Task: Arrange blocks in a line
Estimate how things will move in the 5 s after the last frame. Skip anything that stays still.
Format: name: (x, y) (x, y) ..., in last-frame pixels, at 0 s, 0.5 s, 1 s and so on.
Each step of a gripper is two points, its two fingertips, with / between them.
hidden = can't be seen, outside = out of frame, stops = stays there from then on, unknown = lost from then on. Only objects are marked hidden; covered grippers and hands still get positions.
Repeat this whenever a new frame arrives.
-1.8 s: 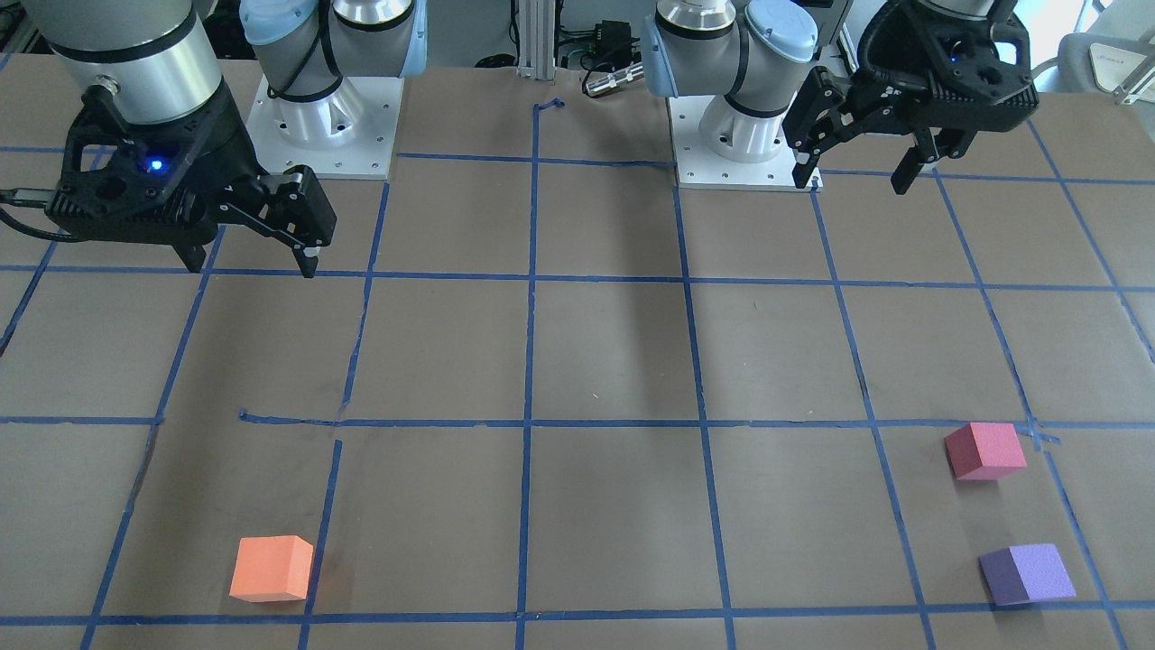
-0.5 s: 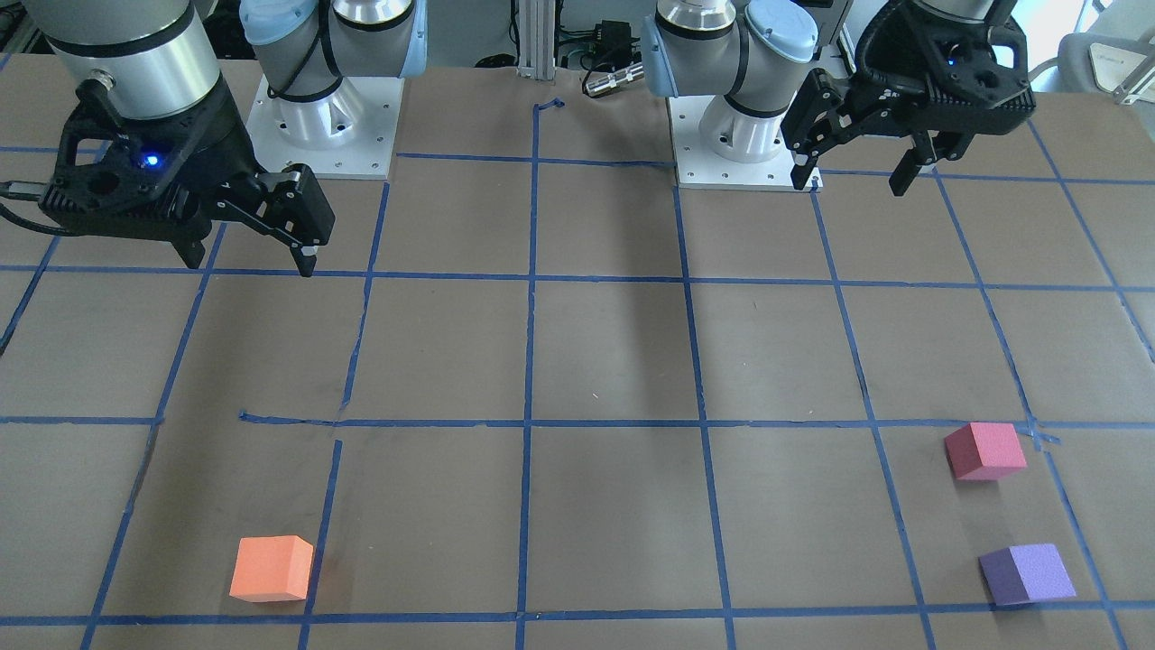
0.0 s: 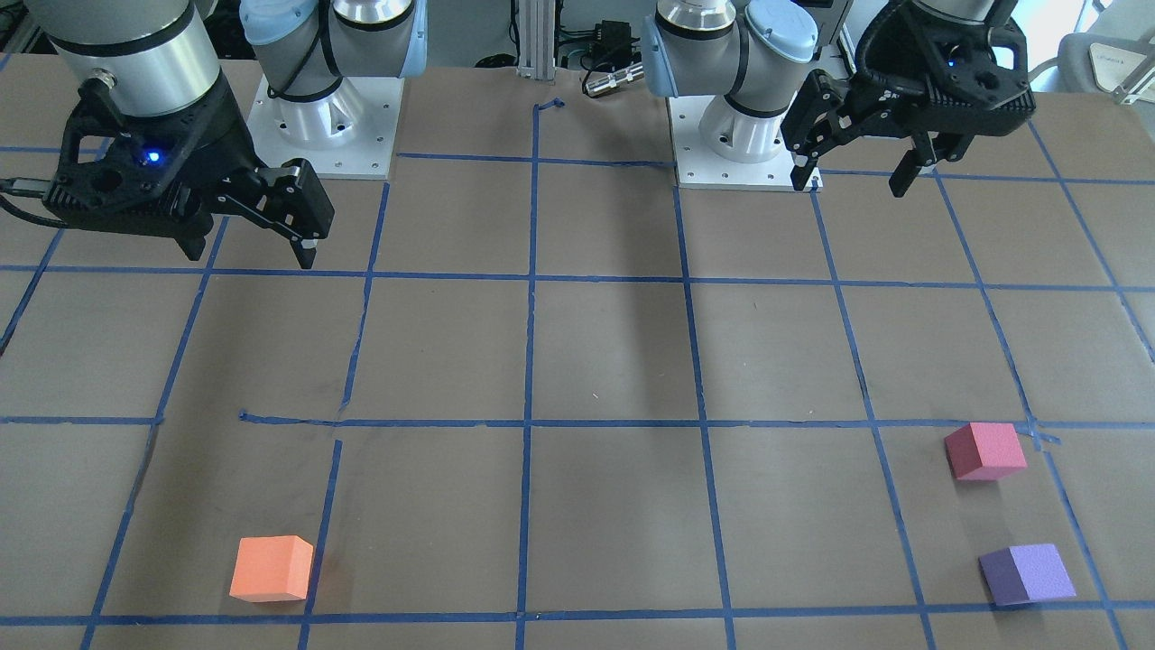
orange block: (271, 569) (271, 569) (271, 569) (271, 569) (271, 569) (271, 570) (272, 575) (272, 579) (410, 570) (522, 557) (536, 556)
robot's right gripper: (305, 261)/(201, 254) (303, 263)/(199, 255) (282, 298)/(182, 289) (274, 433)/(179, 430) (299, 536)/(214, 535) (314, 555)/(235, 555) (309, 563)/(245, 563) (307, 577)/(256, 576) (430, 559)/(381, 554) (541, 536)/(495, 534) (557, 533)/(512, 537)

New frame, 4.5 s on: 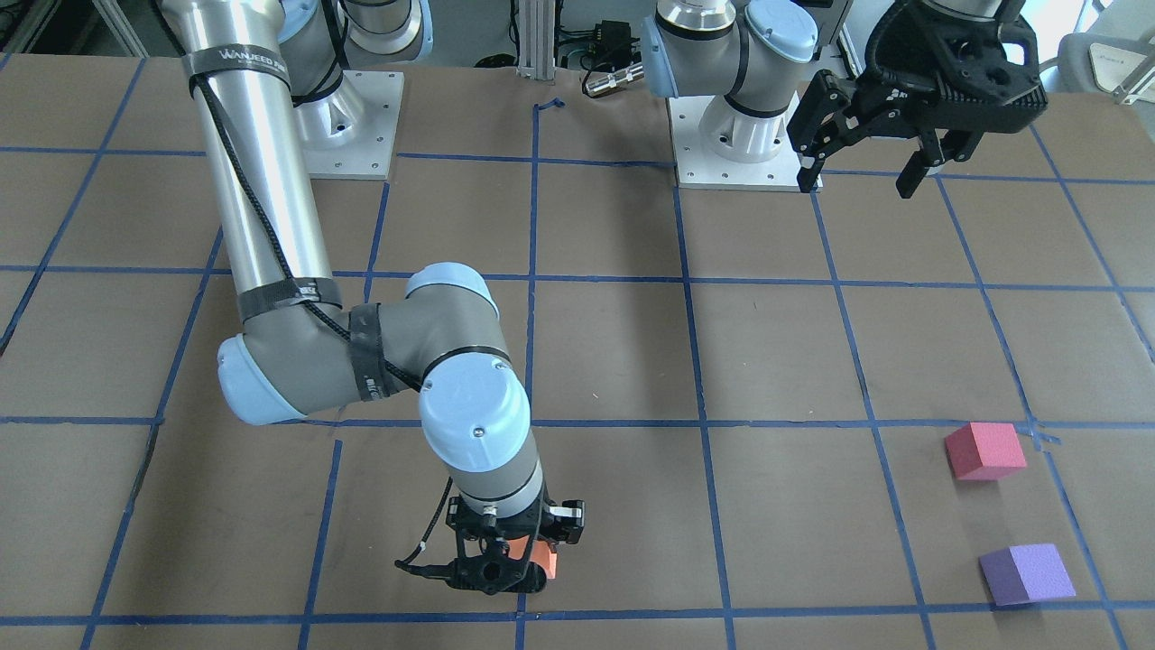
robot's left gripper: (895, 194)/(804, 189) (895, 193)/(805, 188) (895, 194)/(804, 188) (905, 200)/(811, 192) (909, 216)/(815, 207) (901, 258)/(814, 247) (849, 375)/(770, 369) (724, 508)/(647, 492) (631, 535)/(555, 531) (591, 547)/(513, 553) (590, 547)/(517, 548)
robot's right gripper: (545, 535)/(499, 534) (556, 533)/(510, 537) (562, 541)/(517, 544) (566, 542)/(521, 545) (584, 536)/(510, 540) (555, 492)/(470, 491) (375, 398)/(272, 399) (280, 296)/(171, 301) (284, 268)/(183, 265) (289, 257)/(190, 252) (303, 218)/(208, 213)

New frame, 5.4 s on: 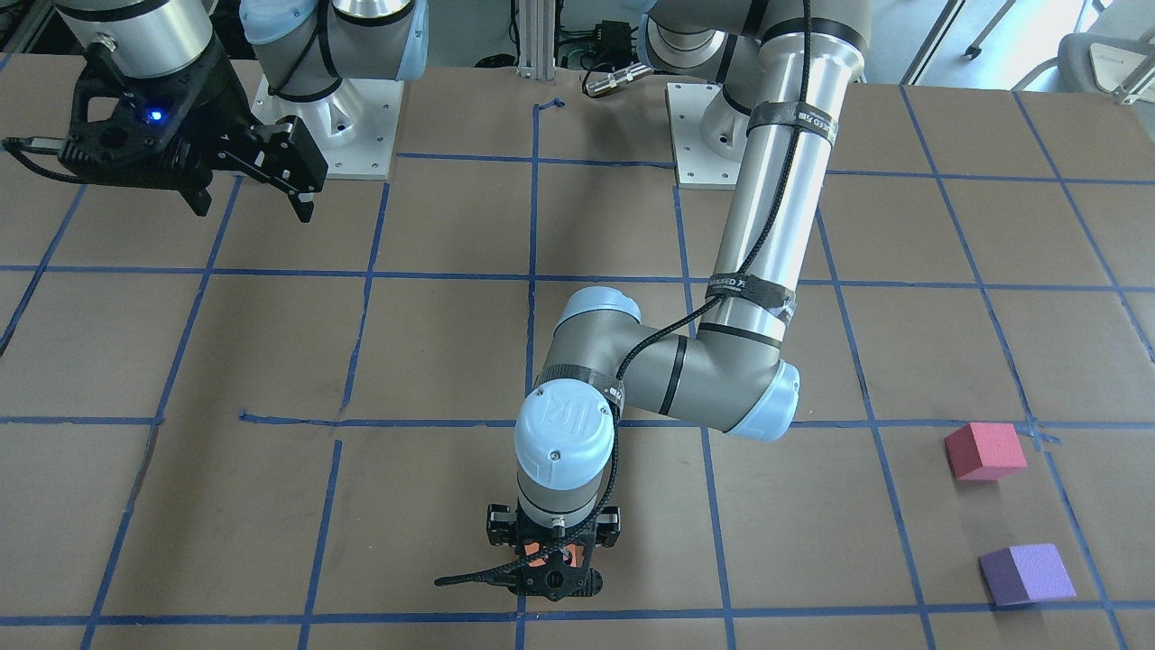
orange block: (550, 552) (672, 555) (793, 558) (899, 543) (992, 511) (1032, 503) (1038, 510) (1042, 514) (1043, 513) (1027, 506) (1017, 504)
robot's left gripper: (579, 546)/(517, 546) (578, 549)/(533, 549) (742, 563)/(697, 569) (975, 513)/(932, 520) (1038, 485)/(1000, 489) (1038, 501)/(999, 501) (1040, 510)/(1001, 510) (1051, 504)/(1014, 505) (1052, 507)/(1015, 507) (1031, 500)/(995, 499) (1024, 498)/(988, 498)

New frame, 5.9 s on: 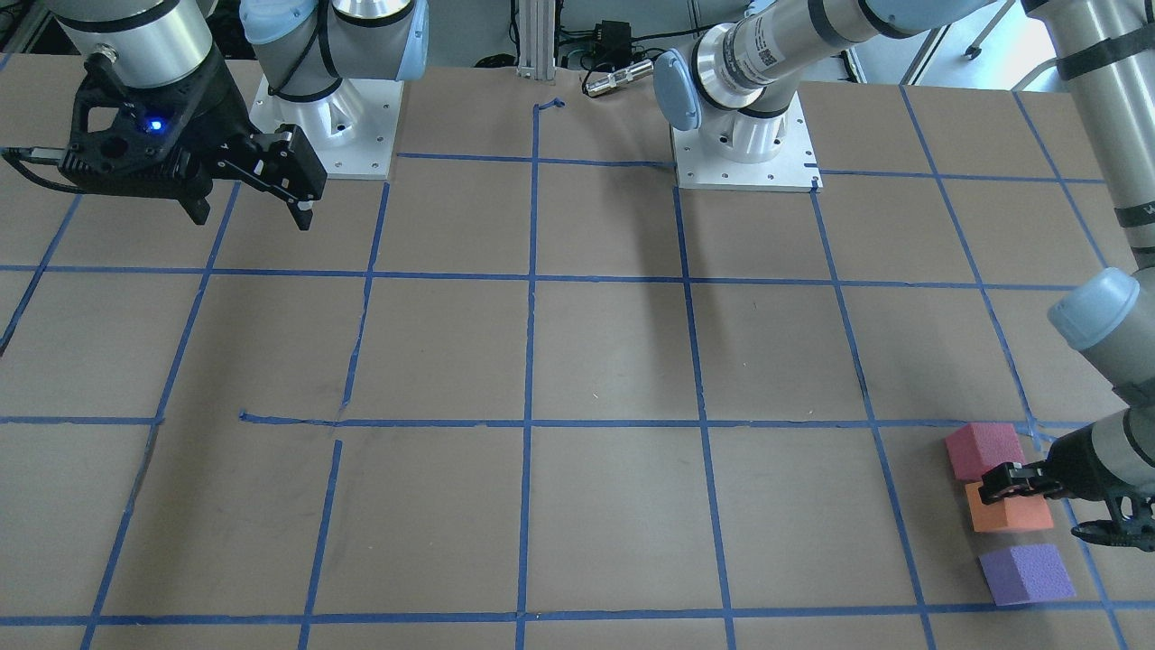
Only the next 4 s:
robot's left gripper: (1017, 498)/(982, 498) (1014, 498)/(980, 498) (1023, 495)/(973, 494) (1052, 481)/(988, 479) (1071, 401)/(996, 393) (970, 323)/(881, 319) (866, 267)/(775, 267) (840, 237)/(751, 237) (843, 220)/(754, 221)

